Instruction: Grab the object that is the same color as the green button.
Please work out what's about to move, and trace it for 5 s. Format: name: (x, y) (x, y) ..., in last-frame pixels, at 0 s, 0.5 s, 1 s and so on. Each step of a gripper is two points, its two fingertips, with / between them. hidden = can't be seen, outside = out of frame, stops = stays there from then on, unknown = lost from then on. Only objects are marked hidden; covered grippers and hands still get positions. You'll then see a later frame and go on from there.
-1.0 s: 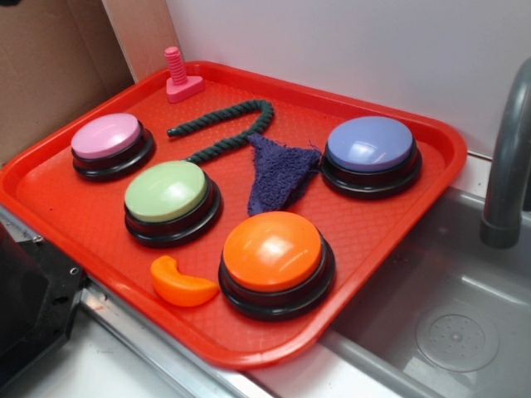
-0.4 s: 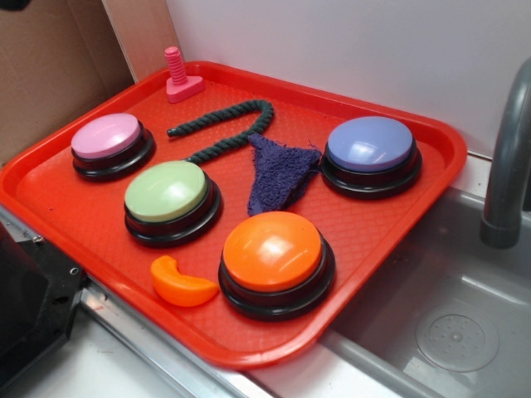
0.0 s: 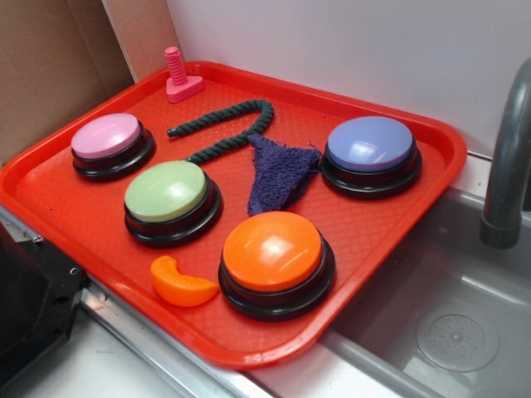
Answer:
robot gripper: outside outside outside outside (171, 64)/(142, 43) (183, 105)/(156, 81) (183, 122)/(157, 96) (188, 125)/(164, 98) (198, 127)/(183, 104) (210, 127)/(195, 106) (227, 137)/(212, 114)

